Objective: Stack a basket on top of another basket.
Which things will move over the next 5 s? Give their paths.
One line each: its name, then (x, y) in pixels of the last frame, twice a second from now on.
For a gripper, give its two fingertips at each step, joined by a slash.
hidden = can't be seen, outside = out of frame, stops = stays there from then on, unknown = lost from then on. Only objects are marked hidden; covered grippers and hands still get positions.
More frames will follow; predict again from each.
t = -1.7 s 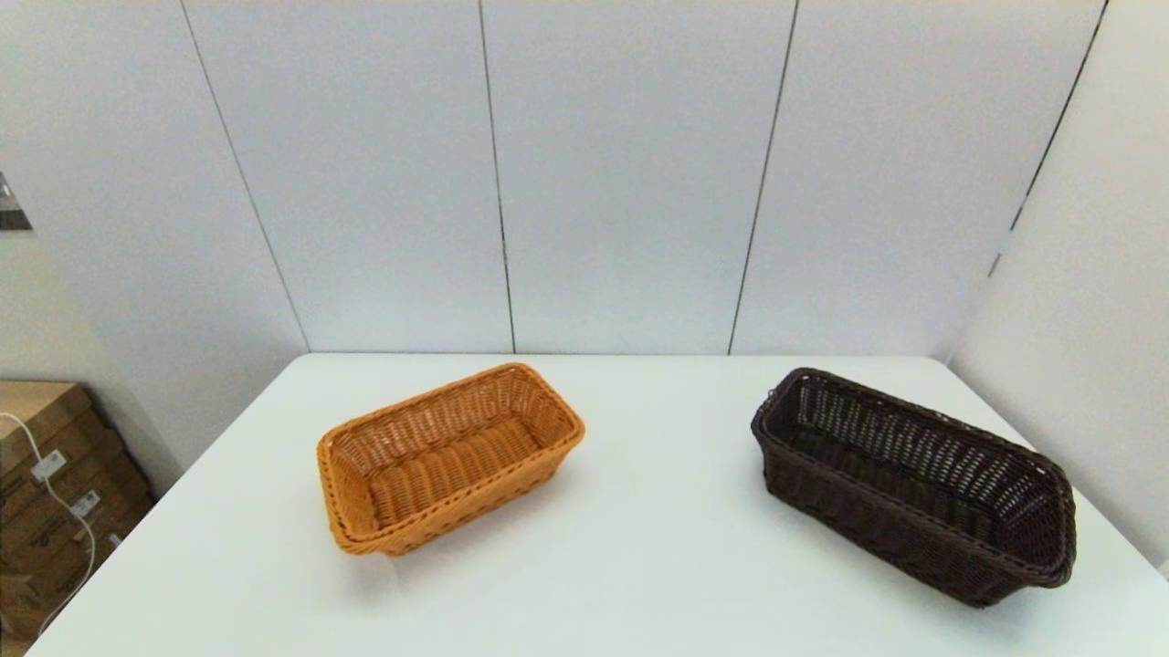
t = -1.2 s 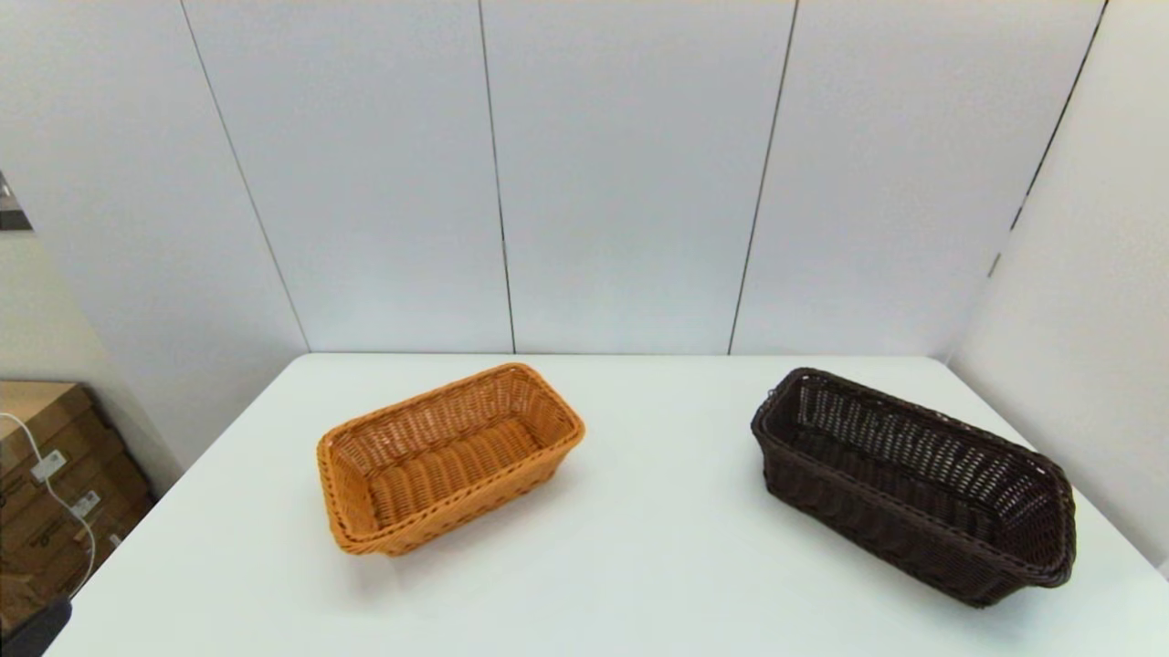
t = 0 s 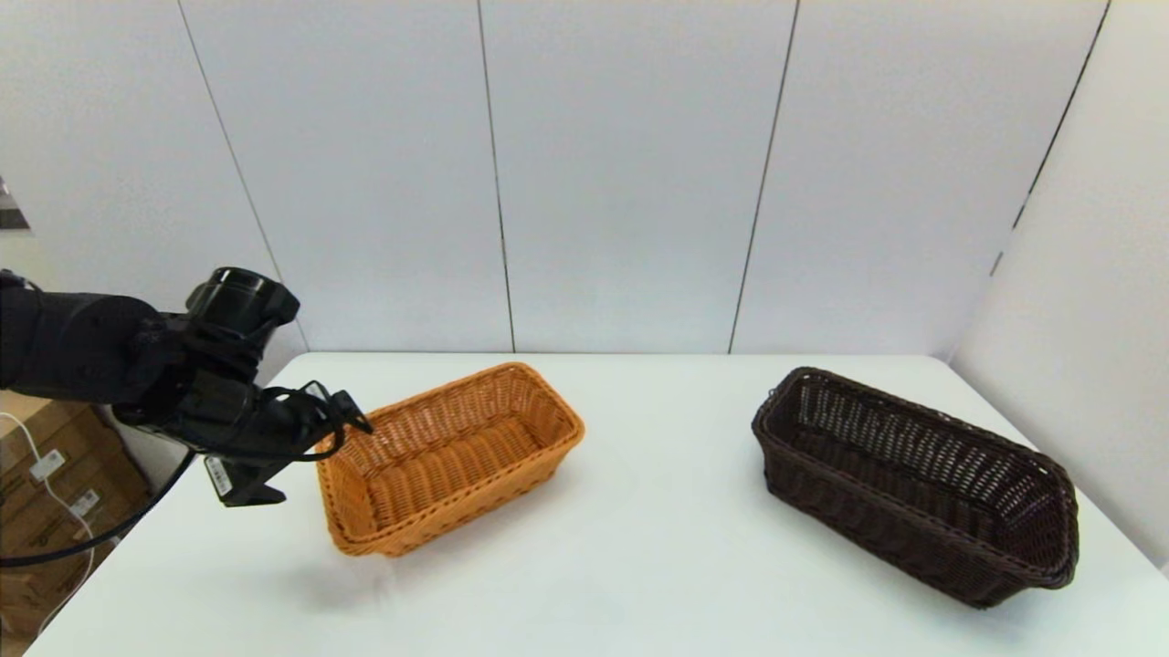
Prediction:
orange wicker basket: (451, 460) (451, 460) (451, 460) (451, 460) (453, 458) (459, 448) (471, 421) (514, 441) (568, 479) (606, 498) (617, 509)
robot's left gripper: (287, 497)/(366, 435) (310, 518)/(389, 460) (312, 530)/(389, 475) (315, 547)/(389, 495) (335, 530)/(375, 503) (362, 502)/(372, 495) (378, 475)/(387, 466) (398, 489)/(408, 482) (453, 510)/(464, 506) (478, 505)/(488, 502) (499, 520)/(509, 517)

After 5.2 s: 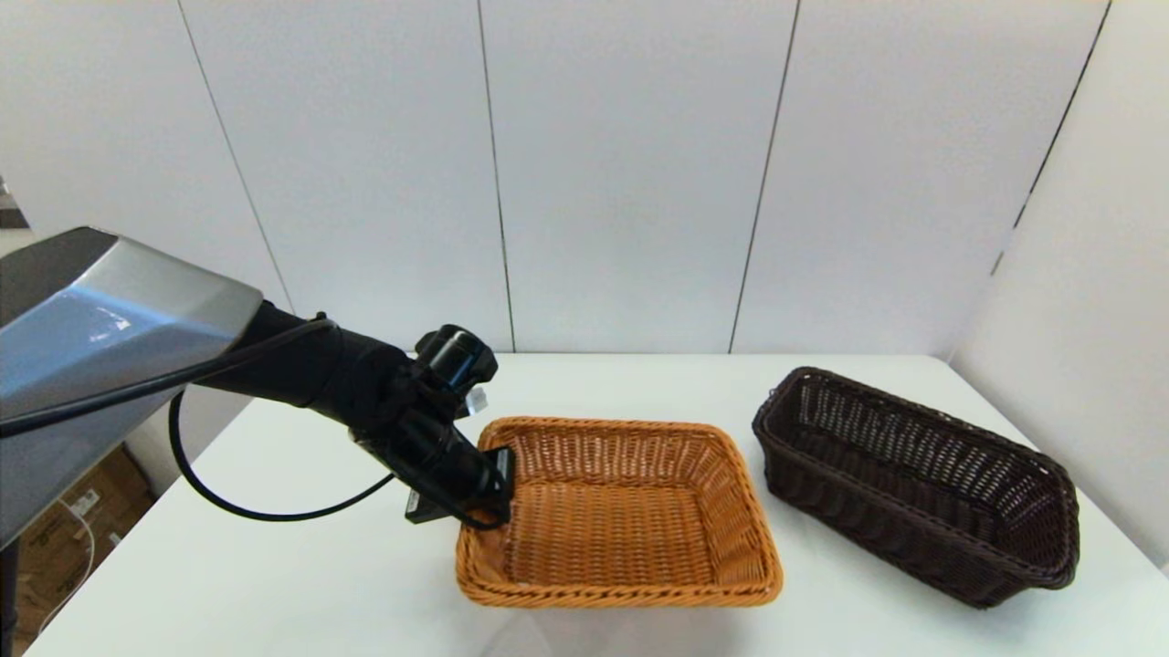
robot's left gripper: (497, 523)/(507, 521) (494, 529)/(505, 527) (470, 530)/(519, 520) (421, 498)/(493, 485) (291, 470)/(388, 450) (38, 577)/(167, 558) outside outside outside outside outside

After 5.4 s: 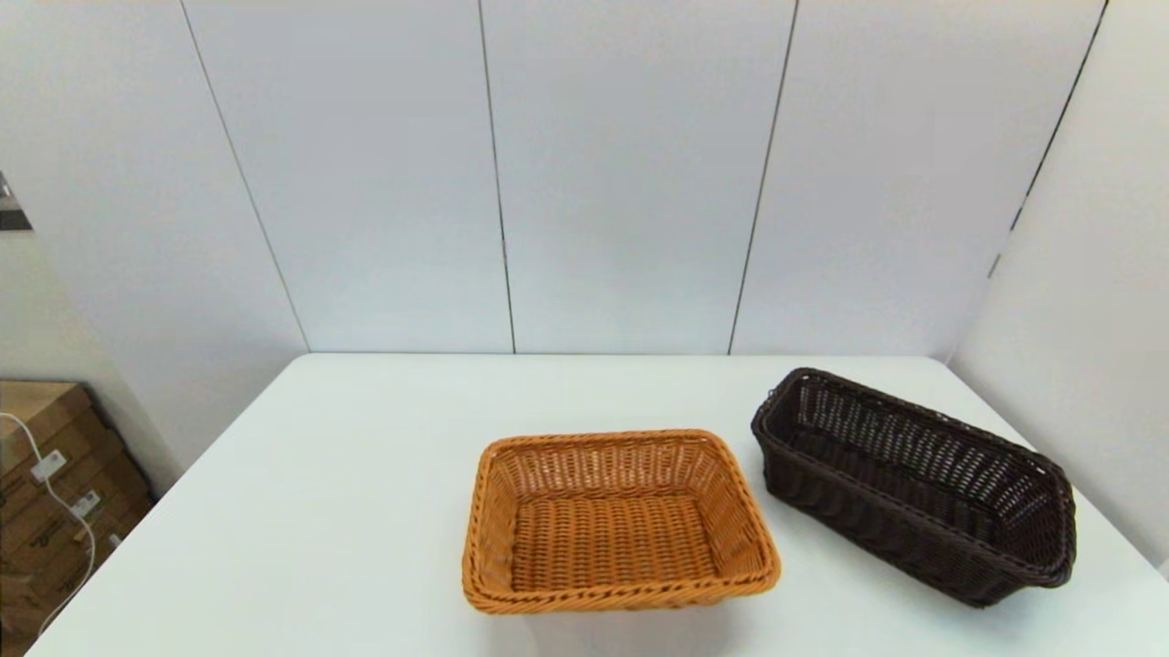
robot's right gripper: outside outside outside outside outside outside (1009, 496)/(1147, 550) (983, 481)/(1111, 540) (999, 473)/(1120, 529) (981, 492)/(1094, 530) (996, 497)/(1105, 540)

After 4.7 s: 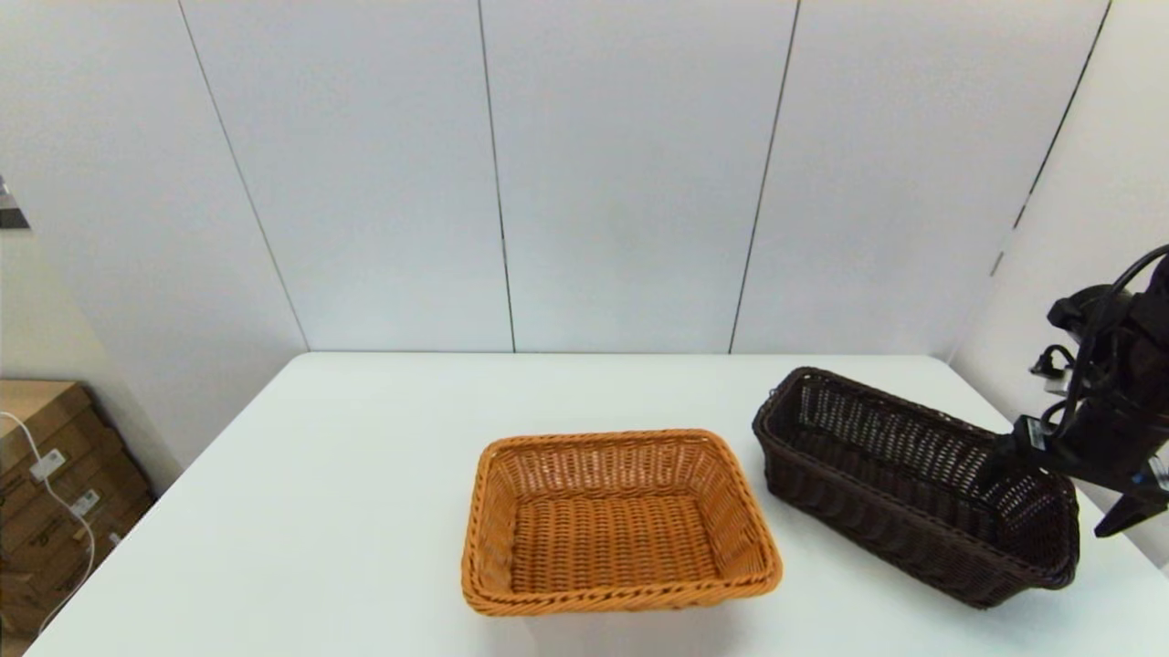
dark brown wicker basket: (913, 485) (913, 485) (913, 485) (919, 487) (922, 478) (944, 438) (955, 415) (918, 414) (836, 430) (764, 436) (692, 442)
robot's right gripper: (987, 493)/(1099, 533) (993, 510)/(1101, 554) (990, 522)/(1089, 566) (1031, 541)/(1045, 547) (1031, 526)/(1043, 535) (1045, 490)/(1055, 500) (1071, 476)/(1081, 488) (1043, 448)/(1054, 459) (944, 442)/(956, 449) (846, 434)/(858, 439) (797, 441)/(807, 445)

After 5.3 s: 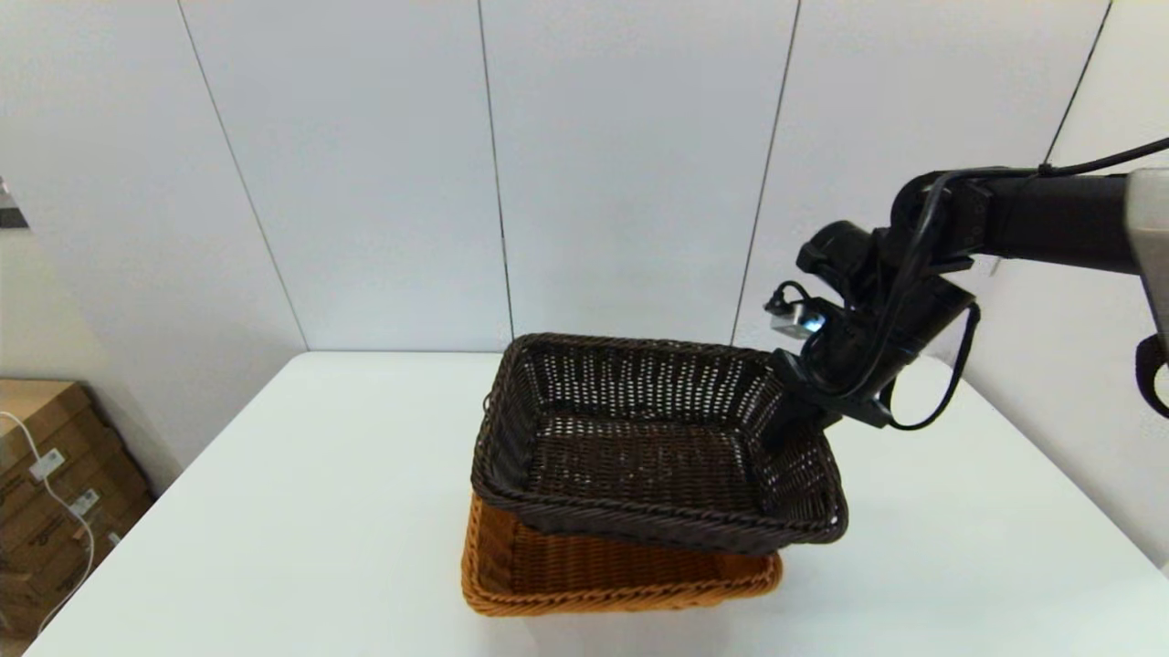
dark brown wicker basket: (654, 445) (625, 481) (610, 484) (604, 475) (609, 488) (612, 497) (620, 497) stops
robot's right gripper: (770, 444)/(780, 447) (740, 467)/(751, 469) (720, 473)/(730, 475) (717, 461)/(727, 464) (721, 473)/(730, 474) (721, 485)/(731, 486) (716, 486)/(737, 489) (703, 469)/(756, 478) (701, 445)/(769, 456) (725, 413)/(802, 430) (851, 402)/(935, 429)

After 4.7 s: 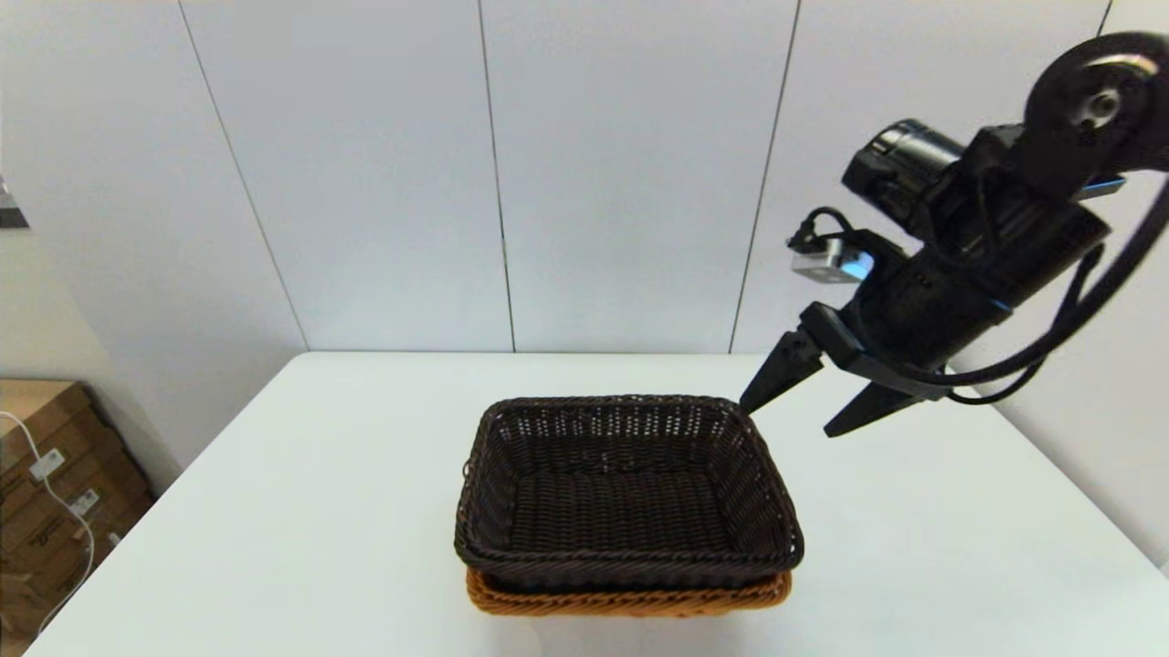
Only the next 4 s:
robot's right gripper: (750, 409)/(831, 429) (943, 421)/(1022, 452) outside outside outside outside outside outside outside

